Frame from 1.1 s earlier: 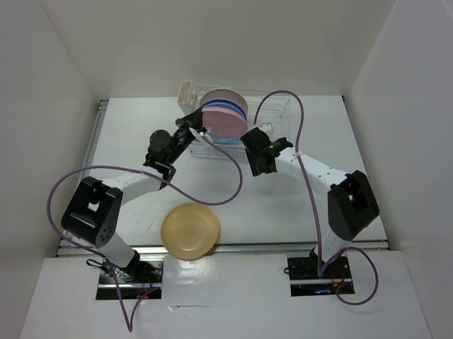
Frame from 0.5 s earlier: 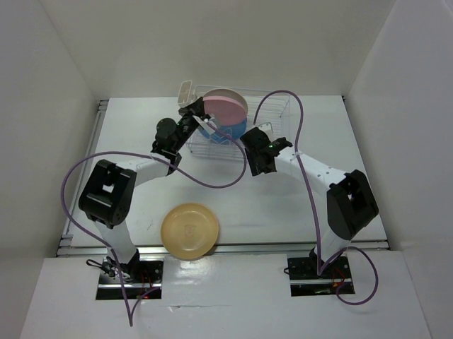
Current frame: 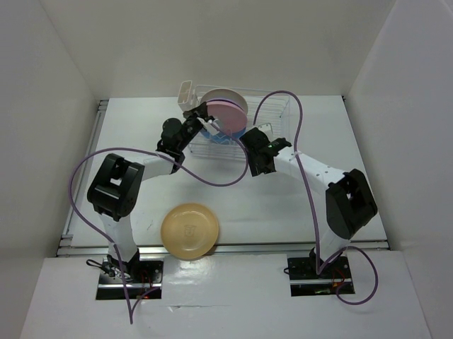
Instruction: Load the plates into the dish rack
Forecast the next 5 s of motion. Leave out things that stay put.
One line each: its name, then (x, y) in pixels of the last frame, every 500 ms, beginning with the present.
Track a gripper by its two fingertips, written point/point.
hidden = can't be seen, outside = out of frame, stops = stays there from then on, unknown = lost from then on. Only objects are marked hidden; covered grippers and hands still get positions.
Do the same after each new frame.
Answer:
yellow plate: (190, 231) (190, 231) (190, 231) (190, 231) (190, 231) (190, 231) (191, 231) (193, 230) (199, 223) (201, 160) (203, 127)
robot's left gripper: (206, 102)/(206, 102) (199, 109)/(211, 126) (174, 95)/(194, 111) (158, 168)/(176, 172) (177, 202)/(190, 203) (162, 211)/(178, 212) (159, 220)/(176, 220) (168, 230)/(175, 230) (174, 226)/(174, 226) (175, 157)/(175, 157) (176, 117)/(176, 117)

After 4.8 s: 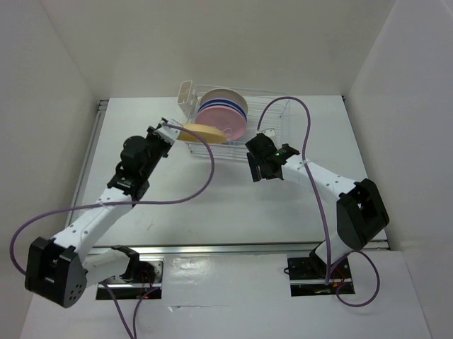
pink plate: (221, 124) (222, 123) (221, 122) (220, 117) (219, 113) stops
yellow plate: (200, 133) (211, 113) (221, 116) (223, 117) (221, 113) stops
blue plate: (222, 119) (222, 119) (222, 117) (221, 113) (221, 109) stops
purple plate: (223, 115) (223, 114) (222, 114) (222, 109) (222, 105) stops
beige plate: (224, 107) (224, 106) (224, 105) (224, 101) stops
robot's left gripper: (169, 128)/(169, 128) (183, 106)/(183, 106) (195, 110)/(195, 110) (198, 111)/(198, 111) (194, 108)/(194, 108) (180, 105)/(194, 113) (172, 100)/(189, 109) (158, 100)/(184, 106) (153, 85)/(183, 86) (155, 75)/(185, 77) (146, 72)/(178, 74)
robot's right gripper: (262, 175)/(285, 170) (261, 176)/(284, 171) (261, 177)/(285, 171) (262, 178)/(285, 172) (262, 178)/(285, 172) (262, 178)/(285, 172) (262, 178)/(285, 172) (264, 147)/(289, 144) (270, 47)/(305, 50) (276, 83)/(307, 83) (286, 77)/(319, 79)

